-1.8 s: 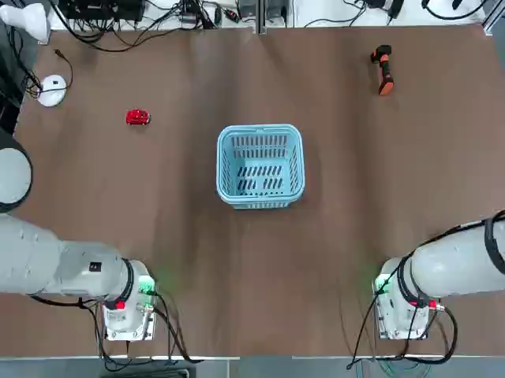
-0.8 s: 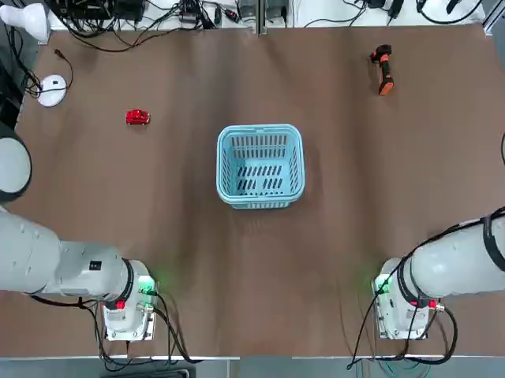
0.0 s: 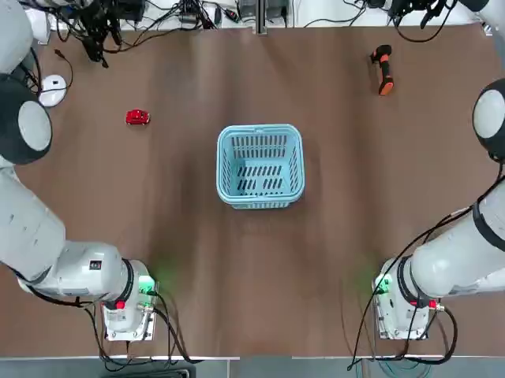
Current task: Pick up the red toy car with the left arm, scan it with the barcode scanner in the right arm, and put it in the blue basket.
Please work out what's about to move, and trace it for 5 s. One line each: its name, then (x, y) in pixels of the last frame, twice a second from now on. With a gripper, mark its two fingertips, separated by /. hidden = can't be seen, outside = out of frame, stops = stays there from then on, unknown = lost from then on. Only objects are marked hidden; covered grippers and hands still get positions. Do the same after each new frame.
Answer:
red toy car: (138, 117) (138, 117) (138, 117) (138, 117) (138, 117) (141, 110) (156, 84) (183, 71) (204, 65) (218, 61) (233, 66)
left gripper: (106, 67)/(120, 44) (113, 92)/(124, 69) (121, 115)/(129, 92) (127, 124)/(135, 103) (131, 125)/(137, 107) (136, 117)/(140, 103) (151, 90)/(156, 76) (176, 79)/(181, 64) (196, 73)/(200, 58) (210, 68)/(214, 54) (227, 72)/(230, 58)
right gripper: (394, 22)/(422, 28) (388, 35)/(413, 40) (381, 48)/(404, 52) (374, 61)/(396, 63) (373, 67)/(395, 69) (374, 72)/(395, 73) (375, 72)/(395, 73) (378, 70)/(392, 71) (380, 70)/(389, 70) (378, 70)/(387, 70) (372, 63)/(382, 63)

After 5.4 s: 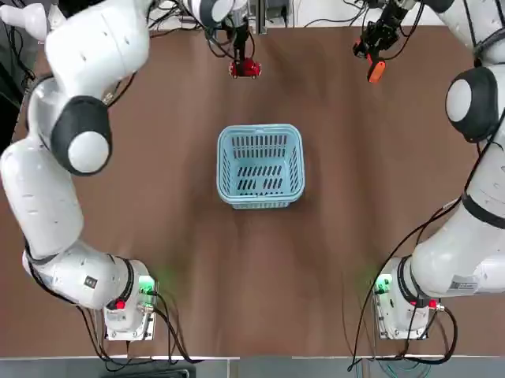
red toy car: (245, 69) (259, 65) (264, 67) (268, 70) (272, 72) (272, 72) (272, 74) (271, 103) (269, 151) (267, 167) (268, 173)
black and orange barcode scanner: (371, 60) (353, 61) (347, 59) (335, 62) (323, 68) (330, 71) (348, 56) (374, 40) (402, 30) (397, 44) (391, 63)
left gripper: (240, 74)/(242, 61) (255, 70)/(256, 56) (260, 73)/(261, 59) (264, 76)/(265, 62) (267, 77)/(269, 63) (267, 77)/(269, 63) (267, 79)/(269, 65) (266, 109)/(269, 95) (263, 157)/(268, 144) (260, 171)/(267, 159) (260, 175)/(268, 165)
right gripper: (367, 57)/(377, 57) (351, 62)/(360, 57) (348, 62)/(357, 56) (337, 66)/(346, 59) (324, 73)/(333, 65) (331, 75)/(340, 67) (348, 60)/(358, 53) (373, 43)/(383, 37) (398, 31)/(409, 28) (393, 46)/(404, 44) (388, 65)/(398, 64)

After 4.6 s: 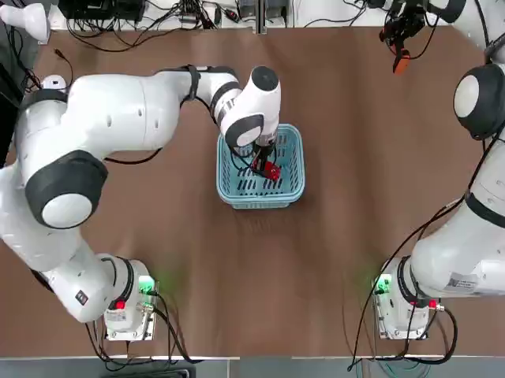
red toy car: (267, 169) (268, 174) (270, 181) stops
black and orange barcode scanner: (396, 47) (390, 67) (388, 78) (388, 82) (386, 85) stops
left gripper: (260, 172)/(267, 161) (260, 176)/(268, 166) (263, 184)/(271, 174) (265, 185)/(273, 175) (264, 185)/(272, 175) (262, 185)/(271, 174) (261, 186)/(273, 173) (260, 187)/(275, 171) (251, 155)/(266, 136) (224, 112)/(240, 91) (180, 76)/(203, 57)
right gripper: (393, 50)/(403, 47) (387, 69)/(397, 68) (386, 81)/(395, 79) (385, 85)/(395, 83) (384, 88)/(393, 86) (383, 90)/(392, 88) (382, 90)/(392, 89) (382, 90)/(392, 89) (380, 89)/(394, 89) (377, 85)/(397, 85) (381, 66)/(404, 68)

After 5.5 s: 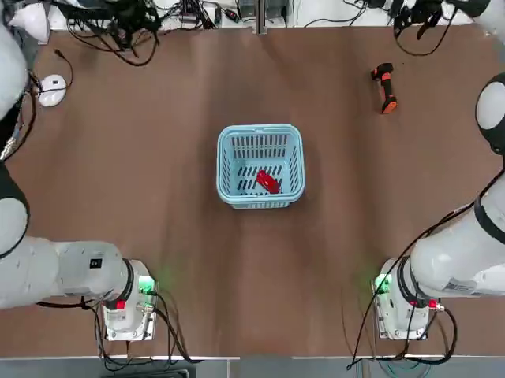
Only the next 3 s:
left gripper: (124, 50)/(155, 31) (94, 28)/(122, 12) (84, 22)/(109, 7) stops
right gripper: (396, 33)/(418, 39) outside outside outside (436, 2)/(466, 4) stops

